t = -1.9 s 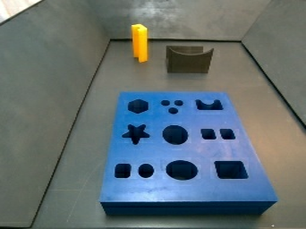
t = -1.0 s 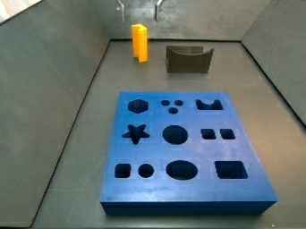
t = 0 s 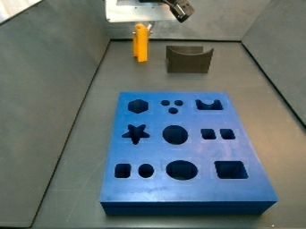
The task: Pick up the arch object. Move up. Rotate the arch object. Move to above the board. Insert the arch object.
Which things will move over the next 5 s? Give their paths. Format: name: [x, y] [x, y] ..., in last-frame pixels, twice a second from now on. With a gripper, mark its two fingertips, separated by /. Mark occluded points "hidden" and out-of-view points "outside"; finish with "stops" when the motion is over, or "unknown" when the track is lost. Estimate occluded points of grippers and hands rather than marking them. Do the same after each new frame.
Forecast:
yellow arch block: [141, 43] [140, 42] [139, 41] [137, 35] [131, 26] [125, 16] [119, 3] [117, 0] stops
gripper: [151, 43]/[136, 44] [149, 42]/[138, 43] [147, 42]/[136, 43] [148, 34]/[136, 35] [145, 25]/[133, 25] [135, 13]/[121, 14] outside outside outside outside outside

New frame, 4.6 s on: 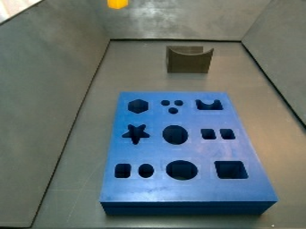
yellow arch block: [117, 0] [117, 0] [118, 0] [119, 0] [120, 0] [120, 6] [122, 17] [123, 31] [125, 41] [126, 46] [128, 51]
gripper: outside outside outside outside outside [120, 3]/outside [122, 22]/[123, 17] [123, 36]/[124, 30] [124, 50]/[126, 39] [124, 40]/[126, 28] [124, 30]/[122, 19]

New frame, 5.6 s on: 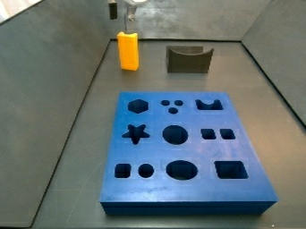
yellow arch block: [128, 51] [128, 51] [128, 51] [128, 51] [127, 51] [124, 48] [121, 45] [117, 36] [112, 21] [106, 6] hidden
gripper: [131, 30]/[116, 21] [135, 29]/[111, 22] [138, 27]/[109, 23] [138, 26]/[107, 25] [138, 37]/[109, 36] [138, 49]/[110, 47] [129, 49]/[117, 49] [125, 36]/[111, 35] [121, 21]/[106, 20] outside outside

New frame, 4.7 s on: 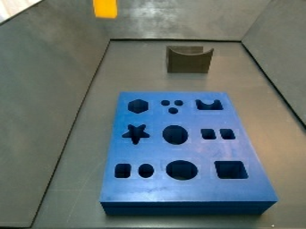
yellow arch block: [104, 0] hidden hidden hidden hidden hidden [168, 0] [171, 3] [180, 29] [191, 53] [203, 65]
gripper: outside outside outside outside outside outside outside outside [195, 30]/[171, 30] [201, 57]/[179, 57] [214, 65]/[192, 66]

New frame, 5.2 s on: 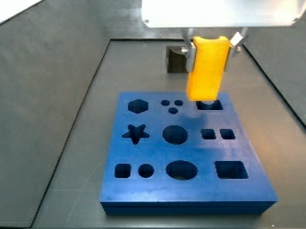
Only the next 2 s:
yellow arch block: [207, 69] [211, 71] [212, 85] [216, 85] [220, 95]
gripper: [219, 69]/[197, 70] [222, 67]/[200, 67] [224, 86]/[203, 86] [226, 85]/[206, 85] [229, 95]/[209, 95]

